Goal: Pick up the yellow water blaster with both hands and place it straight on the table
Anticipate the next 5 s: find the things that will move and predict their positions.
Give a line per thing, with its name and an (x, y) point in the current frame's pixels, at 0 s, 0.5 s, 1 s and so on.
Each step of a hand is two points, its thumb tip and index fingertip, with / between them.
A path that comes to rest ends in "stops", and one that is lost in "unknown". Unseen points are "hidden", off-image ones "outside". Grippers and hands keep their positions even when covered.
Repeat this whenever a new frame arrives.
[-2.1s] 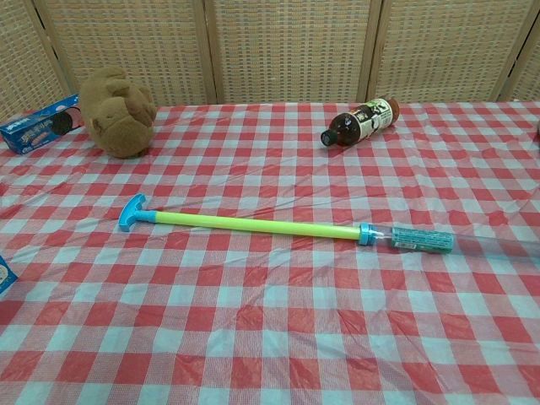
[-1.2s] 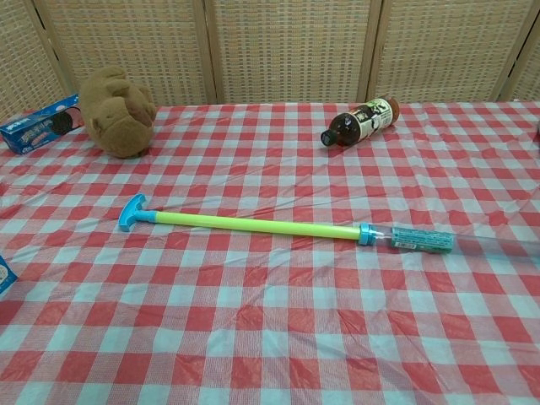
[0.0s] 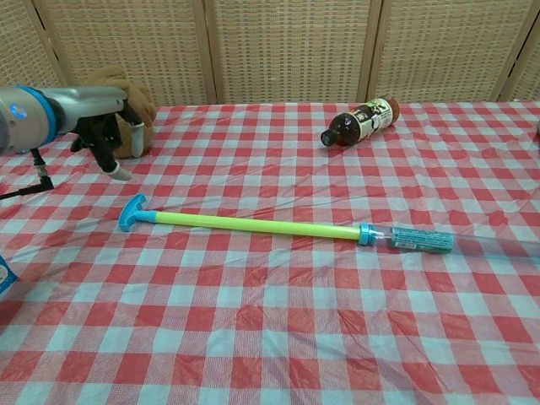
yellow water blaster with blue handle: (346, 232) (346, 232) (346, 232) (346, 232) (345, 232) (346, 231) (358, 186) (354, 183) (337, 184) (328, 161) (325, 141)
left robot hand: (129, 178)/(138, 155) (152, 205)/(163, 183) (160, 224)/(171, 208) (162, 227)/(171, 213) (163, 230)/(171, 215) (164, 224)/(171, 210) (170, 187)/(175, 174) (160, 152)/(167, 138) (140, 137)/(146, 122) (132, 123)/(138, 109) (132, 108)/(138, 93)

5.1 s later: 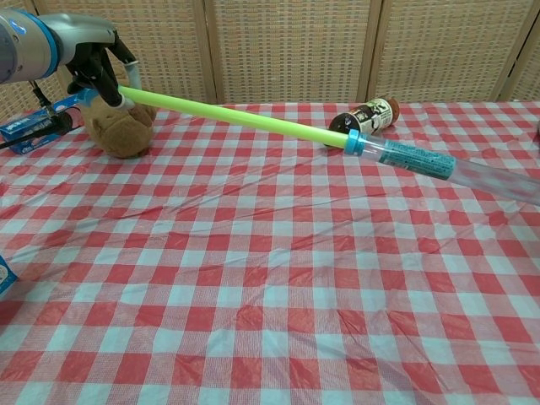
yellow water blaster with blue handle: (325, 137) (330, 126) (336, 116) (338, 114) (333, 113) (334, 113) (332, 114) (335, 113) (337, 118) (337, 124) (336, 124)
left robot hand: (132, 105)/(138, 90) (137, 105)/(141, 89) (141, 103)/(144, 87) (141, 101)/(144, 86) (137, 101)/(140, 86) (139, 104)/(141, 88) (144, 108)/(147, 92) (168, 118)/(171, 102) (198, 128)/(200, 112) (222, 132)/(223, 116) (228, 130)/(229, 115)
right robot hand: outside outside outside outside outside outside outside (528, 135)/(520, 111) (501, 131)/(491, 109) (477, 137)/(468, 116) (467, 140)/(458, 117)

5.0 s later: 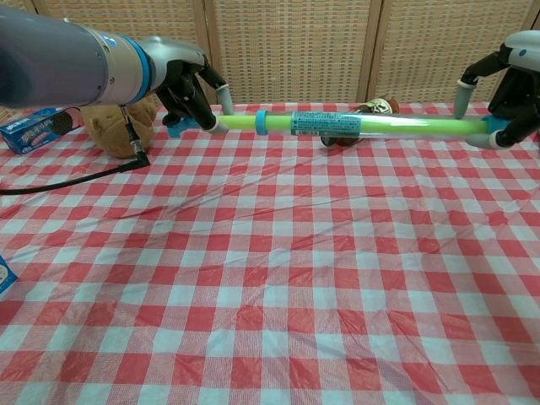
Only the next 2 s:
yellow water blaster with blue handle: (336, 124) (344, 127) (346, 136) (342, 197) (342, 194)
left robot hand: (228, 130)/(229, 115) (237, 133)/(240, 118) (239, 146)/(246, 128) (214, 147)/(226, 101) (107, 143)/(130, 60)
right robot hand: (467, 140)/(458, 117) (472, 143)/(462, 121) (483, 172)/(456, 117) (521, 191)/(488, 95) outside

